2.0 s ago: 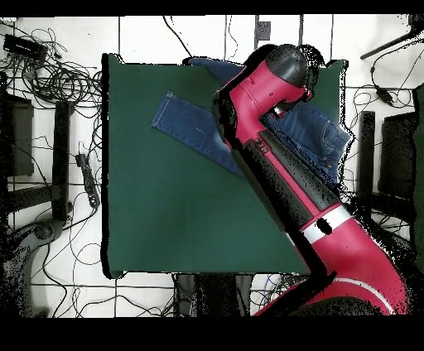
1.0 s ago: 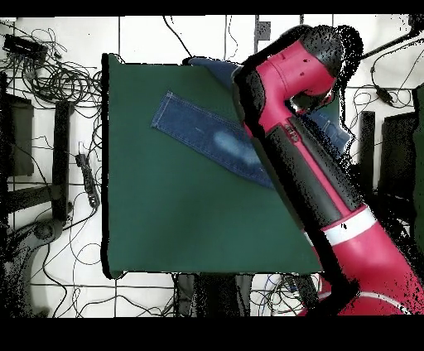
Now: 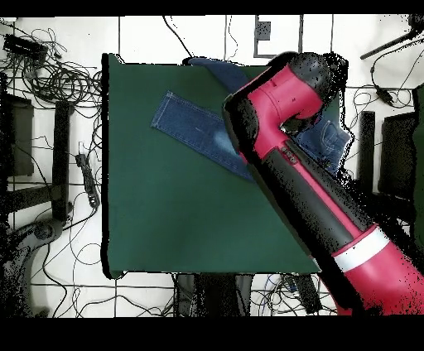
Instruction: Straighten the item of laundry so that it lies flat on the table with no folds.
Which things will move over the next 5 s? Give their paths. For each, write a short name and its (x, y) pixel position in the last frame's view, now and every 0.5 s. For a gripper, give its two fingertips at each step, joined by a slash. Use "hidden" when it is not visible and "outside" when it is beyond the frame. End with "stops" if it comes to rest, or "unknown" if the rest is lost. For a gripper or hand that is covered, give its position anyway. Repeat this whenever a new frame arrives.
gripper: (298, 136)/(285, 143) (301, 128)/(288, 136) (302, 137)/(290, 146) (308, 150)/(296, 159) (318, 156)/(307, 165) (321, 162)/(310, 170) (308, 172)/(298, 180) (305, 178)/(295, 186) (308, 186)/(298, 194) (308, 191)/(299, 199) (311, 189)/(302, 198)

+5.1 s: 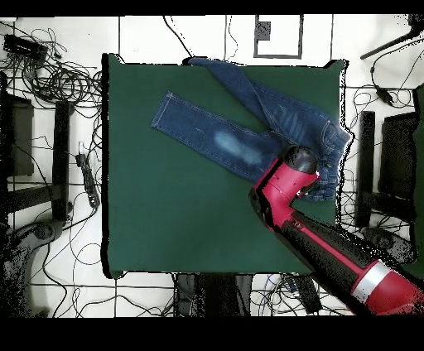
gripper: (311, 189)/(302, 197) (309, 190)/(309, 190) (309, 190)/(309, 191) (309, 191)/(309, 191) (308, 193)/(308, 193) (306, 195)/(306, 195) (304, 197)/(304, 197) stops

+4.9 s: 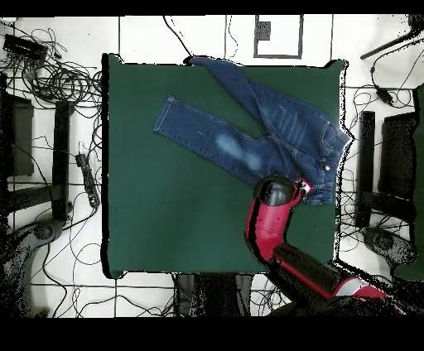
blue denim jeans: (262, 138) (262, 138) (262, 139) (262, 139) (262, 141) (262, 145) (262, 149) (262, 151) stops
gripper: (305, 198)/(305, 198) (305, 199)/(305, 199) (305, 201)/(305, 201) (305, 201)/(305, 201) (305, 205)/(305, 205) (301, 215)/(301, 215) (293, 224)/(293, 224) (289, 225)/(288, 225) (287, 226)/(287, 227) (291, 227)/(291, 227) (294, 226)/(294, 226)

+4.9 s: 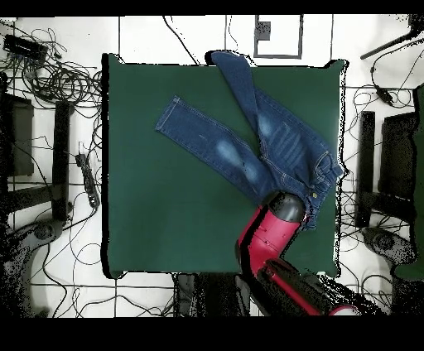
gripper: (294, 226)/(294, 226) (298, 226)/(295, 227) (308, 225)/(296, 230) (323, 214)/(310, 218) (331, 184)/(317, 188) (323, 159)/(310, 163) (316, 140)/(302, 144) (302, 127)/(289, 130) (282, 122)/(269, 125) (268, 119)/(256, 122) (269, 116)/(257, 120)

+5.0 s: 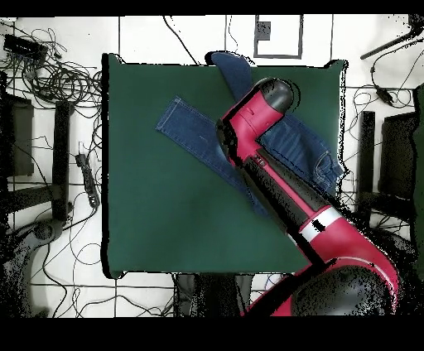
gripper: (269, 116)/(257, 120) (269, 113)/(257, 118) (268, 113)/(257, 117) (264, 115)/(252, 119) (249, 111)/(237, 114) (251, 107)/(239, 111) (255, 104)/(243, 108) (253, 105)/(253, 105) (252, 105)/(252, 105) (253, 104)/(248, 106) (256, 103)/(244, 107)

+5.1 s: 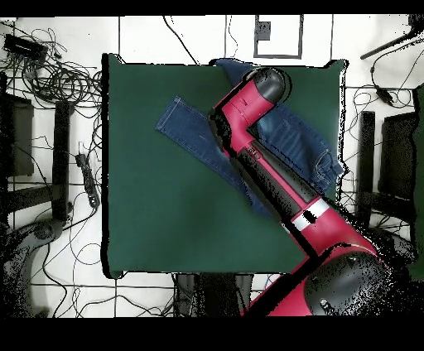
gripper: (256, 103)/(244, 107) (257, 101)/(245, 105) (258, 100)/(246, 103) (259, 100)/(247, 104) (260, 104)/(248, 106) (261, 99)/(257, 100) (261, 96)/(261, 96) (268, 95)/(255, 97) (266, 96)/(254, 98) (264, 98)/(252, 100) (260, 98)/(260, 98)

